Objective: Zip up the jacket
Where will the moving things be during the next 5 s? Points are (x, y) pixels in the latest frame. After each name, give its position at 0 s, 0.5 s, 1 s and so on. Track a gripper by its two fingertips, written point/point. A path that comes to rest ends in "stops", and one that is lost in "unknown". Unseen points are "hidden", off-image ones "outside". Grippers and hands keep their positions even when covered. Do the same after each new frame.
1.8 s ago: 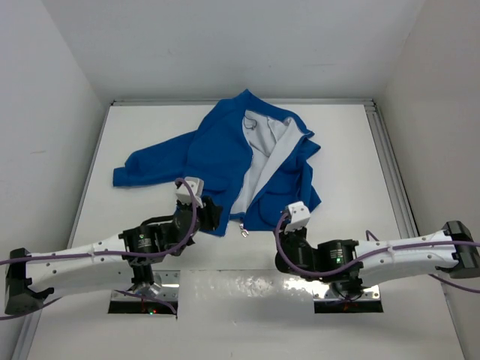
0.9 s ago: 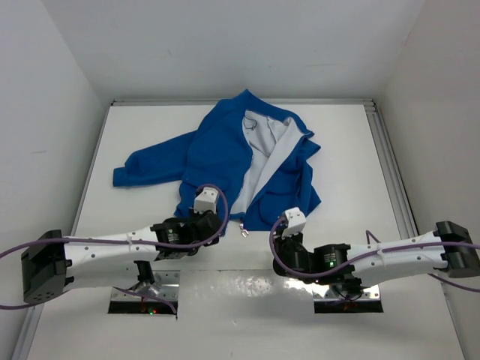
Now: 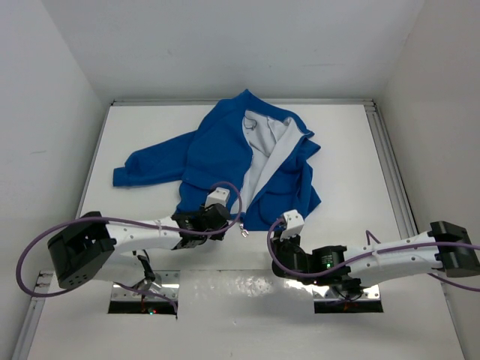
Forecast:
robot's left gripper: (214, 224)/(221, 226) (220, 223)/(220, 223) (222, 212)/(222, 212) (220, 208)/(220, 208) (220, 210)/(220, 210) (220, 212)/(220, 212) (218, 216)/(225, 217) (219, 219)/(227, 219) (221, 217)/(227, 217) (222, 217)/(228, 217) (225, 215)/(227, 215)
robot's right gripper: (269, 239)/(269, 239) (269, 241)/(269, 241) (252, 236)/(257, 235) (228, 224)/(237, 223) (224, 216)/(228, 218) (227, 213)/(228, 213) (236, 216)/(236, 216) (234, 216)/(234, 216) (231, 215)/(231, 215) stops

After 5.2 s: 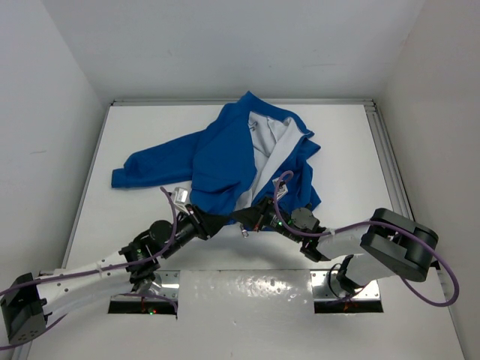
robot's left gripper: (226, 214)/(228, 215) (229, 216)/(230, 217) (227, 216)/(227, 216) (218, 207)/(218, 207) (218, 203)/(218, 203) (218, 205)/(218, 205) (216, 201)/(216, 201) (214, 200)/(214, 200) (218, 202)/(218, 202) (219, 203)/(219, 203) (221, 207)/(221, 207)
robot's right gripper: (231, 213)/(231, 213) (231, 213)/(231, 213) (233, 214)/(233, 214) (245, 212)/(246, 212) (247, 222)/(249, 221) (244, 219)/(244, 219) (244, 224)/(252, 223) (249, 224)/(255, 222) (238, 208)/(239, 208) (222, 205)/(227, 204) (222, 205)/(225, 204)

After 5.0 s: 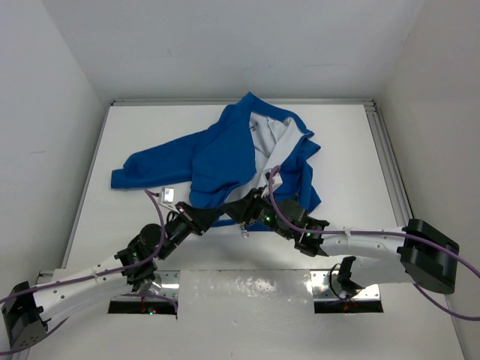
robot's left gripper: (221, 207)/(221, 207) (222, 210)/(222, 210) (221, 210)/(224, 210) (223, 210)/(225, 210) (224, 210)/(226, 210) (225, 209)/(226, 209) (226, 209)/(226, 209) (219, 206)/(219, 206) (210, 197)/(210, 197) (207, 197)/(207, 197) (204, 196)/(204, 196)
robot's right gripper: (222, 205)/(225, 204) (221, 205)/(222, 205) (226, 203)/(226, 203) (226, 203)/(226, 203) (226, 202)/(226, 202) (226, 202)/(226, 202) (226, 202)/(226, 202) (229, 206)/(237, 208) (254, 222)/(254, 222) (248, 225)/(252, 223) (247, 224)/(253, 222)

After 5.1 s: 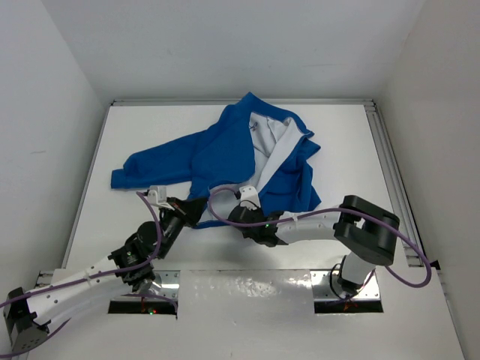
robot's left gripper: (204, 196)/(204, 196) (204, 196)/(204, 196) (205, 197)/(205, 197) (207, 197)/(207, 197) (205, 196)/(205, 196) (205, 196)/(205, 196) (204, 196)/(204, 196) (204, 197)/(204, 197) (210, 199)/(210, 199) (225, 195)/(225, 195) (233, 198)/(233, 198)
robot's right gripper: (247, 224)/(253, 222) (248, 224)/(249, 224) (256, 229)/(256, 229) (257, 231)/(263, 230) (253, 231)/(260, 229) (253, 228)/(257, 227) (251, 225)/(257, 223) (255, 227)/(255, 227) (264, 227)/(264, 227) (257, 207)/(257, 207) (255, 200)/(255, 200)

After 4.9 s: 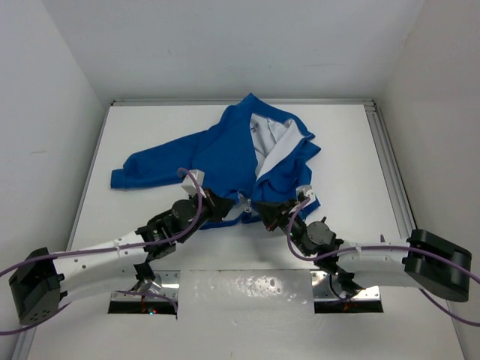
robot's left gripper: (232, 198)/(232, 198) (236, 195)/(236, 195) (235, 194)/(235, 194) (235, 194)/(235, 194) (236, 196)/(236, 196) (237, 196)/(237, 196) (237, 197)/(237, 197) (238, 197)/(238, 197) (238, 198)/(238, 198) (239, 203)/(239, 203) (244, 214)/(244, 214)
robot's right gripper: (256, 201)/(256, 201) (251, 202)/(251, 202) (251, 201)/(251, 201) (251, 202)/(251, 202) (251, 202)/(251, 202) (251, 203)/(251, 203) (251, 203)/(251, 203) (251, 200)/(251, 200) (250, 198)/(250, 198) (250, 198)/(250, 198) (245, 197)/(245, 197)

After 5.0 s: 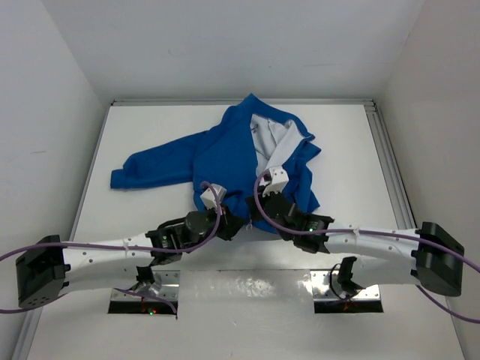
blue jacket with white lining: (238, 167) (238, 173) (239, 174) (239, 175) (239, 175) stops
robot's left gripper: (245, 219)/(245, 219) (240, 236)/(240, 236) (239, 238)/(239, 238) (244, 239)/(244, 239) (245, 238)/(245, 238) (245, 238)/(245, 238) (246, 242)/(246, 242) stops
robot's right gripper: (246, 197)/(246, 197) (254, 219)/(254, 219) (251, 250)/(256, 245) (251, 245)/(259, 240) (248, 250)/(257, 245) (243, 248)/(252, 244) (242, 248)/(251, 245) (244, 249)/(251, 247) (248, 251)/(254, 249) stops

